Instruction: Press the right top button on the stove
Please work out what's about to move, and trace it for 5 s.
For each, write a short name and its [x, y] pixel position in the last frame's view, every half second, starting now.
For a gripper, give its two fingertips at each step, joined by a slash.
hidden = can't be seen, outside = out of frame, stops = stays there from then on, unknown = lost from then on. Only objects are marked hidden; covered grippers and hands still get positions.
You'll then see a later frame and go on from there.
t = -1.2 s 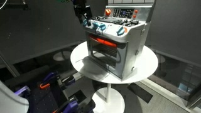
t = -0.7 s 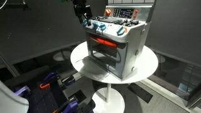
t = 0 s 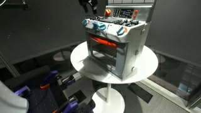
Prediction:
black robot gripper: [87, 13]/[95, 14] [100, 6]/[110, 6] [113, 7]/[123, 7] [122, 8]/[132, 8] [130, 8]/[140, 9] [132, 10]/[143, 11] [133, 11]/[144, 12] [134, 12]/[145, 13] [135, 13]/[145, 15] stops

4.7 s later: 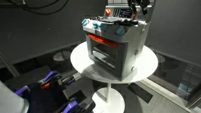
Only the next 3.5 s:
black robot gripper: [135, 13]/[145, 14] [136, 12]/[147, 14] [136, 11]/[147, 13] [129, 12]/[139, 13] [123, 12]/[132, 13] [115, 12]/[124, 12] [105, 7]/[113, 7] [96, 4]/[105, 3]

